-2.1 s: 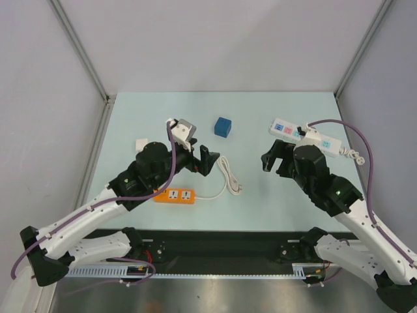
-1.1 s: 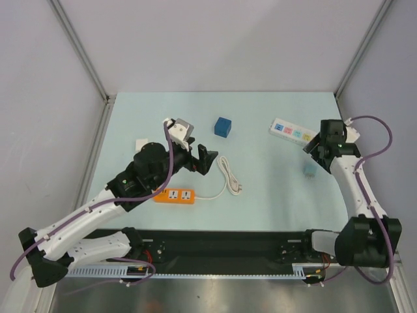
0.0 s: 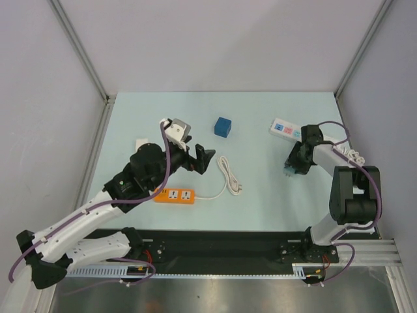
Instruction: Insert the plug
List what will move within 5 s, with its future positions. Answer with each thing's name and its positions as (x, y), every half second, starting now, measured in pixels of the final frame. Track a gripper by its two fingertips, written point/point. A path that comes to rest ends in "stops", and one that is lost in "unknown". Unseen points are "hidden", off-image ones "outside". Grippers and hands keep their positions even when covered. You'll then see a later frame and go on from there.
small teal plug: (289, 170) (252, 153) (226, 152) (218, 149) (218, 151) (227, 162) (233, 178) (234, 183) (235, 180) (255, 162) (301, 133)
robot's left gripper: (192, 137)/(214, 150) (203, 145)/(222, 154) (206, 143)/(224, 156) (208, 144)/(225, 156) (217, 152)/(221, 155) (227, 161)/(229, 167) (234, 179)/(235, 186) (235, 183)/(235, 189) (236, 185)/(235, 191) (226, 157)/(236, 178) (205, 141)/(223, 158)
robot's right gripper: (287, 167)/(295, 171) (251, 149)/(255, 155) (226, 149)/(228, 155) (219, 148)/(220, 154) (215, 148)/(218, 157) (248, 155)/(256, 152) (241, 177)/(246, 163) (238, 188)/(241, 172) (235, 184)/(236, 180) (246, 157)/(250, 155) (317, 132)/(319, 139)

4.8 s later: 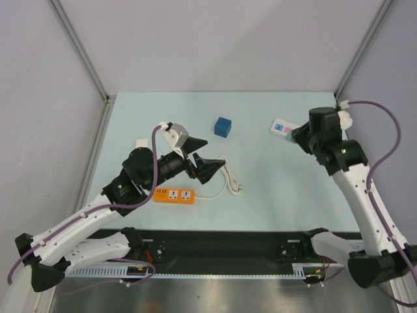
small teal plug: (291, 137) (319, 125) (332, 129) (331, 137) (329, 142) (329, 141) stops
robot's right gripper: (295, 132)/(299, 137) (332, 127)/(331, 133) (340, 130)/(338, 135) (337, 139)/(335, 143) (334, 144)/(332, 148) (335, 142)/(332, 146) (336, 139)/(333, 143) stops

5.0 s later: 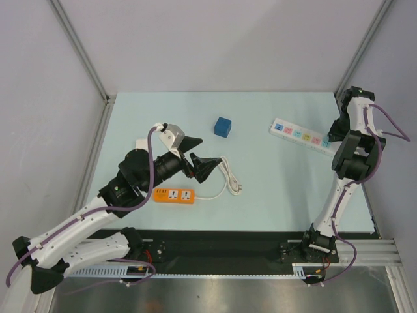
robot's left gripper: (203, 140)/(221, 158) (202, 140)/(220, 158) (203, 140)/(220, 158) (202, 140)/(220, 158) (202, 140)/(220, 158) (202, 140)/(220, 158) (202, 140)/(221, 158) (203, 140)/(222, 158) (203, 140)/(222, 158) (202, 141)/(222, 155) (199, 120)/(220, 124)
robot's right gripper: (334, 138)/(332, 142) (335, 138)/(333, 143) (335, 140)/(333, 144) (334, 139)/(332, 144) (333, 140)/(331, 144) (331, 140)/(330, 144) (331, 142)/(329, 146) (333, 139)/(332, 145) (332, 131)/(334, 145) (302, 137)/(314, 155) (265, 154)/(283, 160)

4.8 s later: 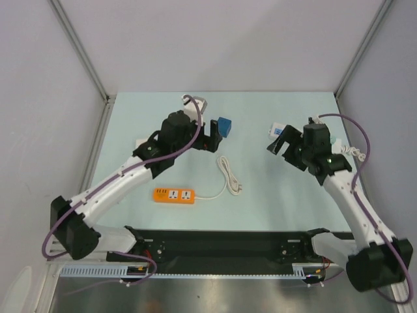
blue cube plug adapter: (223, 127) (221, 127) (219, 126) (223, 136) (228, 152) (226, 162) (227, 165) (225, 138) (214, 125) (211, 123) (213, 127)
robot's left gripper: (199, 130)/(221, 137) (210, 116)/(230, 120) (215, 123)/(231, 127) (215, 131)/(226, 134) (222, 148)/(224, 162) (223, 156)/(222, 171) (223, 161)/(218, 177) (218, 139)/(220, 141) (209, 126)/(207, 121) (209, 128)/(206, 121) (210, 131)/(207, 124)
robot's right gripper: (269, 147)/(288, 159) (266, 159)/(285, 164) (267, 162)/(285, 165) (269, 161)/(287, 166) (269, 165)/(286, 169) (259, 165)/(271, 166) (255, 174)/(262, 164) (245, 158)/(263, 150) (221, 145)/(246, 133) (204, 141)/(231, 126) (198, 136)/(221, 123)

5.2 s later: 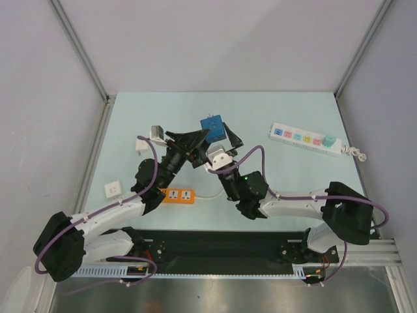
blue cube plug adapter: (213, 128) (214, 131) (245, 117) hidden (293, 124) (299, 123) (314, 129) (311, 134) stops
robot's left gripper: (212, 136)/(209, 129) (214, 139)/(210, 132) (216, 145)/(211, 137) (203, 128)/(220, 130) (198, 150)/(217, 160) (192, 147)/(212, 158) (190, 147)/(210, 157) stops
robot's right gripper: (197, 136)/(222, 123) (204, 133)/(222, 124) (227, 127)/(246, 121) (291, 100)/(310, 102) (286, 125)/(301, 127) (290, 122)/(304, 125) (308, 126)/(322, 130) (304, 133)/(318, 137) stops

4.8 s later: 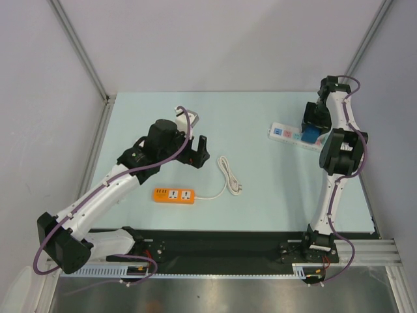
robot's left gripper: (188, 146)/(208, 155) (188, 146)/(208, 156) (188, 146)/(208, 156) (188, 146)/(208, 156) (188, 146)/(208, 156) (188, 146)/(208, 156) (188, 146)/(208, 155) (188, 146)/(208, 155) (187, 145)/(207, 154) (178, 141)/(200, 146) (123, 156)/(138, 139)
robot's right gripper: (303, 132)/(317, 136) (303, 129)/(317, 133) (303, 132)/(317, 135) (303, 133)/(317, 137) (303, 132)/(316, 136) (302, 132)/(316, 136) (301, 133)/(315, 137) (301, 135)/(315, 139) (301, 134)/(314, 138) (294, 121)/(315, 126) (245, 137)/(268, 136)

